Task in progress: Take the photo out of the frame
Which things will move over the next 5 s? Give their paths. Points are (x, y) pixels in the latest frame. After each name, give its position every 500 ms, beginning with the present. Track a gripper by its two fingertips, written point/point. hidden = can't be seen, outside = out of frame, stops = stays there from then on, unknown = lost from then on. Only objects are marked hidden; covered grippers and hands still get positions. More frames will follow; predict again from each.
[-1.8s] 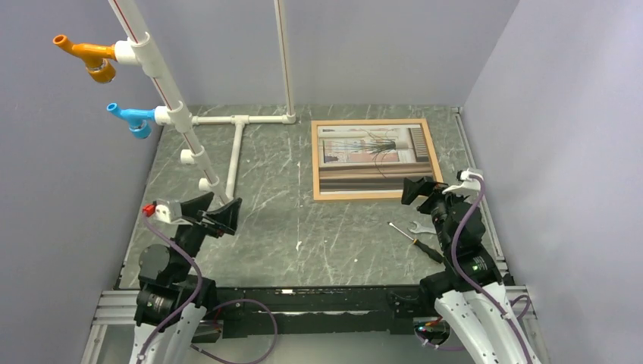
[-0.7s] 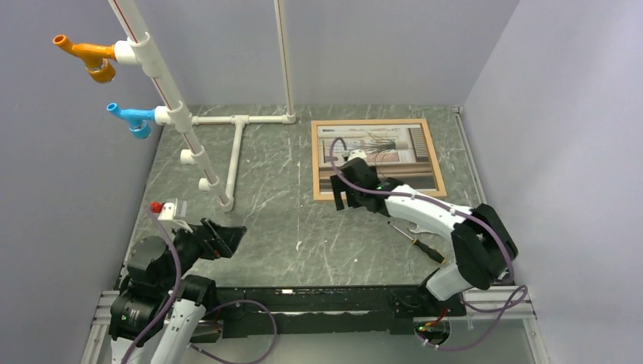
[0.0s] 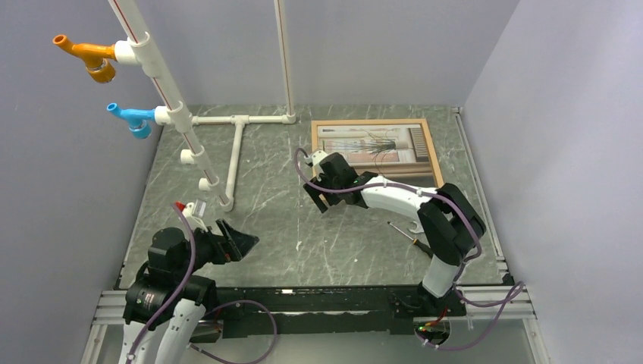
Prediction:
wooden picture frame: (374, 158) (374, 159) (371, 165) (361, 175) (356, 180) (356, 180) (356, 180) (356, 180) (356, 180) (349, 179) (340, 180)
robot's left gripper: (237, 239)/(257, 237) (238, 239)/(257, 237) (239, 239)/(258, 235) (252, 240)/(265, 230) (260, 233)/(272, 222) (260, 229)/(275, 219) (256, 230)/(272, 220) (257, 232)/(272, 223) (255, 237)/(271, 227) (259, 238)/(274, 228) (271, 233)/(281, 226)
robot's right gripper: (318, 203)/(336, 188) (319, 202)/(326, 193) (313, 205)/(316, 198) (301, 217)/(301, 211) (291, 211)/(295, 198) (297, 203)/(313, 196) (294, 203)/(308, 202) (290, 205)/(299, 204) (294, 205)/(296, 205) (294, 210)/(296, 209) (283, 211)/(285, 211)

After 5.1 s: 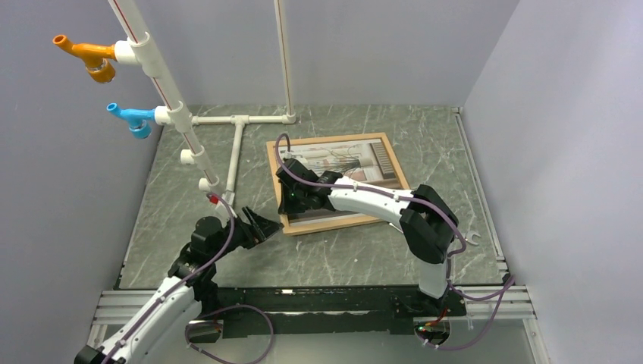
wooden picture frame: (338, 180) (332, 182) (334, 181) (333, 180) (332, 179) (331, 177) (329, 171) (326, 163) (317, 156) (307, 162) (309, 175)
robot's left gripper: (271, 230)/(282, 225) (277, 228)/(285, 224) (279, 227)/(282, 225) (276, 223)/(279, 222) (273, 220)/(276, 218) (272, 214)/(274, 212) (256, 208)/(266, 203) (234, 214)/(250, 208) (233, 215)/(249, 209) (234, 217)/(250, 212) (232, 220)/(249, 214)
robot's right gripper: (282, 211)/(284, 211) (275, 209)/(277, 209) (273, 206)/(281, 205) (310, 225)/(329, 206) (301, 234)/(312, 215) (305, 215)/(309, 209) (305, 204)/(310, 198) (313, 187)/(319, 180) (319, 154)/(326, 148) (324, 132)/(331, 128) (349, 124)/(354, 125)

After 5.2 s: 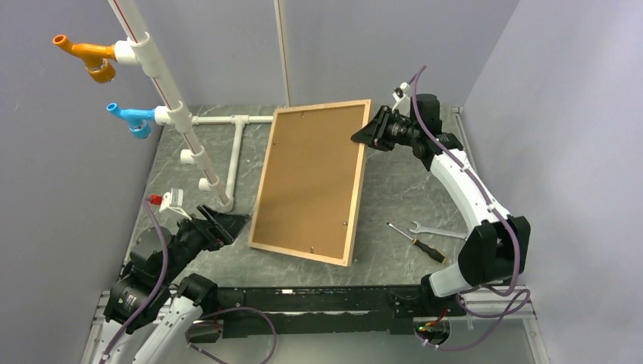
wooden picture frame: (310, 181) (304, 196) (301, 206) (300, 210) stops
robot's left gripper: (232, 220)/(249, 214) (233, 222)/(249, 217) (234, 225)/(251, 219) (237, 228)/(253, 221) (239, 228)/(256, 221) stops
robot's right gripper: (352, 138)/(356, 140) (348, 157)/(351, 160) (346, 171)/(349, 173) (344, 175)/(348, 177) (350, 173)/(363, 176) (367, 168)/(387, 174) (404, 185)/(417, 200) (416, 214)/(424, 229) (424, 233)/(433, 252) (423, 243)/(428, 254) (422, 243)/(425, 250)

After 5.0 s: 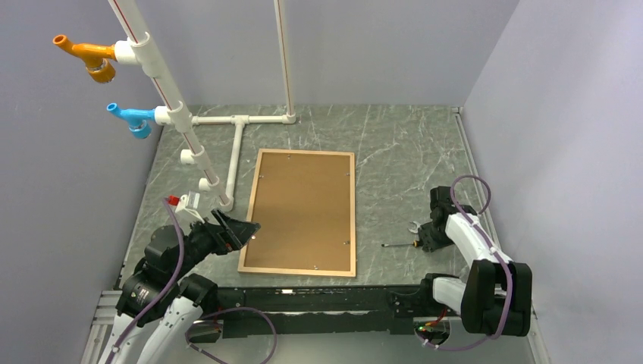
black and yellow screwdriver: (414, 244) (410, 234) (364, 232) (315, 230) (270, 228) (268, 227) (271, 228) (280, 223) (289, 219) (295, 217) (295, 220)
robot's left gripper: (241, 227)/(259, 223) (240, 228)/(257, 224) (246, 228)/(262, 223) (260, 237)/(274, 231) (279, 240)/(286, 236) (279, 235)/(279, 235) (280, 240)/(280, 240) (291, 228)/(291, 228) (299, 226)/(299, 226) (301, 229)/(301, 229) (298, 235)/(298, 236)
robot's right gripper: (422, 243)/(425, 249) (420, 232)/(422, 238) (373, 196)/(377, 199) (286, 220)/(290, 219) (267, 220)/(271, 219) (266, 219)/(270, 217) (290, 228)/(304, 209) (304, 211)/(311, 194) (304, 214)/(306, 202) (305, 213)/(306, 205) (301, 222)/(302, 218)

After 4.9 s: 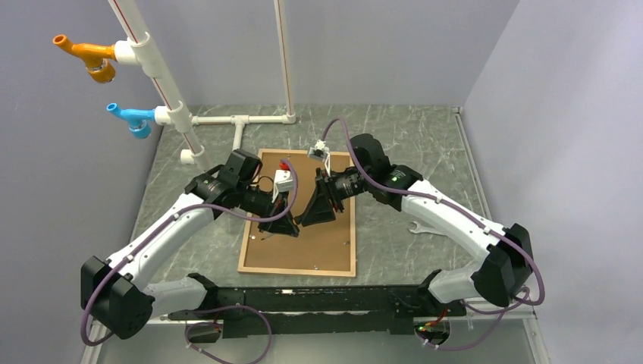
black and yellow screwdriver: (294, 221) (298, 214) (350, 214) (362, 229) (372, 241) (372, 241) (371, 240) hidden hidden hidden hidden
robot's left gripper: (299, 234)/(299, 234) (294, 219)/(296, 230) (271, 198)/(284, 212) (259, 198)/(280, 214) (249, 207)/(269, 219) (248, 209)/(262, 215) (249, 211)/(255, 214) stops
robot's right gripper: (302, 223)/(303, 216) (304, 213)/(308, 208) (345, 221)/(353, 218) (353, 245)/(362, 242) (359, 245)/(368, 242) (355, 243)/(364, 240) (356, 244)/(365, 241) (353, 243)/(362, 240) (349, 240)/(358, 236) (356, 204)/(365, 202) (351, 188)/(360, 186)

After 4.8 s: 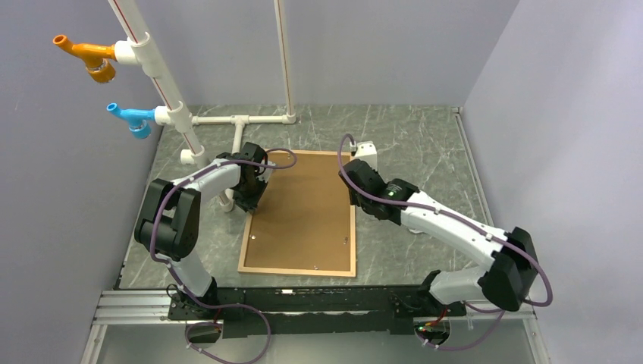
robot's right gripper: (356, 191)/(365, 189) (344, 182)/(352, 180) (346, 180)/(354, 178) (344, 175)/(352, 173) (341, 170)/(350, 167) (341, 168)/(349, 166) (340, 170)/(348, 169) (336, 174)/(343, 174) (323, 192)/(331, 190) (294, 239)/(300, 234) (272, 248)/(279, 242)

